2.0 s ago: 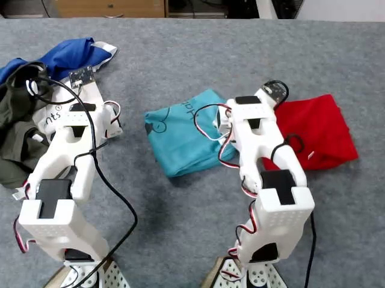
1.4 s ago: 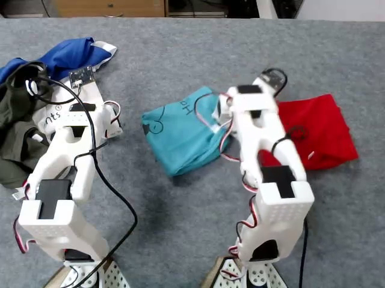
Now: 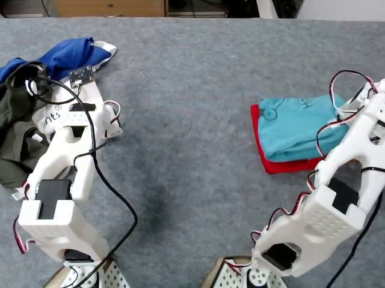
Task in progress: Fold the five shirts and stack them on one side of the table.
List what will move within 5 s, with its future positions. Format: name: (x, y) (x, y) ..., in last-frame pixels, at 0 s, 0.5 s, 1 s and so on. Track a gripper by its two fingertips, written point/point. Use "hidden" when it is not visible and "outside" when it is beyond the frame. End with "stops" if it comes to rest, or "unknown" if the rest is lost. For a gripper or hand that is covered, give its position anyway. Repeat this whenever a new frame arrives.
dark olive shirt: (24, 127) (21, 127) (18, 127) hidden hidden (5, 161) (7, 159) (7, 159) (2, 99) (26, 71) (70, 101)
blue shirt with white trim: (59, 62) (58, 62) (55, 64) (40, 73) (34, 76) stops
white shirt: (59, 123) (56, 120) (48, 119) (23, 132) (13, 138) (13, 141) stops
left gripper: (96, 133)/(103, 133) (72, 128)/(79, 127) (53, 123)/(60, 121) outside outside outside outside outside outside (7, 39)/(13, 36) (43, 75)/(57, 72)
right gripper: (345, 119)/(348, 124) (346, 113)/(354, 126) (344, 108)/(357, 127) (334, 109)/(351, 129) (321, 109)/(341, 128) (315, 112)/(334, 130) (312, 114)/(331, 130) (312, 114)/(331, 130) (312, 114)/(331, 130) (312, 114)/(331, 130) (305, 114)/(326, 126)

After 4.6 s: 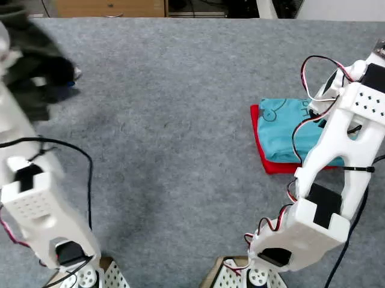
dark olive shirt: (31, 65) (79, 110) (128, 155) (126, 155) (124, 156) (126, 156) (140, 154) (143, 153) (143, 152) (128, 144) (120, 145)
left gripper: (7, 39)/(13, 36) (52, 84)/(67, 82) (96, 129)/(122, 127) (48, 156)/(73, 151) (8, 178)/(33, 171) (6, 180)/(29, 175) (17, 175)/(41, 170) (64, 153)/(89, 150) (83, 153)/(90, 151) (53, 127)/(60, 124) (31, 149)/(57, 140)
right gripper: (312, 114)/(331, 130) (303, 114)/(325, 125) (294, 114)/(319, 120) (203, 138)/(223, 135) (135, 153)/(149, 143) (167, 132)/(175, 129) (230, 120)/(249, 118) (236, 131)/(257, 127) (205, 168)/(225, 159) (148, 193)/(161, 175) (148, 179)/(157, 168)

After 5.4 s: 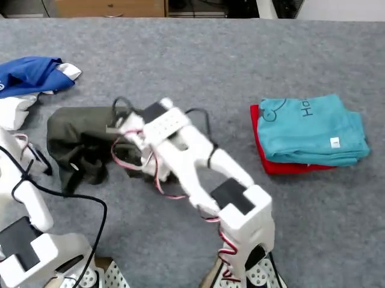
dark olive shirt: (118, 144) (117, 137) (144, 114) (160, 136) (176, 157) (179, 161) stops
left gripper: (25, 180)/(51, 173) (48, 187)/(69, 181) (41, 183)/(63, 178) (55, 183)/(76, 179) (70, 183)/(89, 180) (75, 171)/(100, 167) (75, 170)/(102, 167) (71, 175)/(94, 172) (62, 175)/(85, 169) (53, 174)/(75, 166) (49, 173)/(71, 164)
right gripper: (154, 162)/(160, 158) (167, 102)/(173, 98) (202, 60)/(212, 53) (196, 62)/(204, 56) (189, 63)/(196, 60) (206, 67)/(213, 65) (218, 81)/(238, 78) (221, 138)/(238, 126) (211, 173)/(223, 157) (200, 207)/(209, 189) (194, 220)/(202, 201)

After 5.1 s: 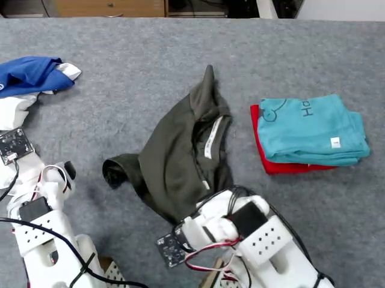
dark olive shirt: (179, 161) (179, 161) (179, 161) (179, 161) (179, 161) (179, 161) (179, 161) (179, 161) (180, 157) (181, 152) (182, 147)
left gripper: (49, 173)/(71, 163) (45, 171)/(68, 161) (44, 168)/(66, 159) (44, 168)/(67, 161) (45, 168)/(67, 161) (45, 168)/(67, 161) (46, 170)/(68, 163) (46, 171)/(69, 164) (52, 169)/(76, 163) (61, 165)/(85, 161) (71, 162)/(95, 159)
right gripper: (194, 220)/(202, 201) (195, 216)/(202, 197) (197, 215)/(202, 196) (196, 213)/(199, 195) (196, 202)/(197, 190) (204, 201)/(205, 195) (212, 211)/(212, 201) (212, 211)/(213, 202) (207, 179)/(208, 173) (201, 136)/(203, 130) (196, 96)/(199, 90)

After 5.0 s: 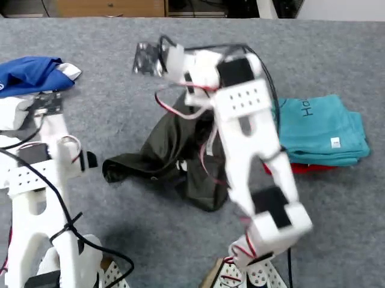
dark olive shirt: (182, 148) (183, 145) (185, 142) (187, 141) (190, 140) (189, 138) (178, 141) (164, 147) (160, 144) stops
left gripper: (70, 162)/(94, 159) (90, 163)/(107, 162) (110, 165)/(119, 164) (133, 154)/(140, 154) (156, 139)/(162, 141) (155, 129)/(161, 131) (115, 128)/(122, 128) (72, 139)/(84, 136) (41, 158)/(61, 152) (55, 144)/(75, 139) (119, 93)/(142, 90)
right gripper: (196, 96)/(199, 91) (200, 91)/(203, 86) (204, 85)/(208, 81) (205, 82)/(209, 77) (205, 79)/(210, 74) (204, 76)/(209, 72) (189, 86)/(193, 81) (166, 102)/(173, 95) (175, 94)/(190, 65) (196, 82)/(218, 28) (203, 78)/(230, 23)

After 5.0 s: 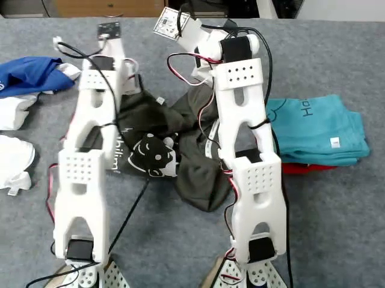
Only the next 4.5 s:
dark olive shirt: (161, 142) (161, 142) (161, 142) (156, 138) (150, 135) (151, 139) (154, 145) (158, 152) (159, 155) (158, 155)
left gripper: (119, 93)/(142, 90) (129, 92)/(147, 86) (128, 94)/(134, 92) (87, 90)/(93, 87) (47, 85)/(53, 83) (49, 111)/(55, 109) (60, 141)/(66, 139) (67, 157)/(74, 154) (58, 177)/(65, 174) (56, 179)/(63, 176)
right gripper: (203, 78)/(230, 23) (203, 78)/(230, 23) (203, 78)/(230, 23) (202, 88)/(228, 53) (201, 97)/(226, 84) (191, 113)/(211, 103) (184, 128)/(198, 119) (199, 136)/(209, 131) (233, 157)/(241, 155) (232, 152)/(247, 148)

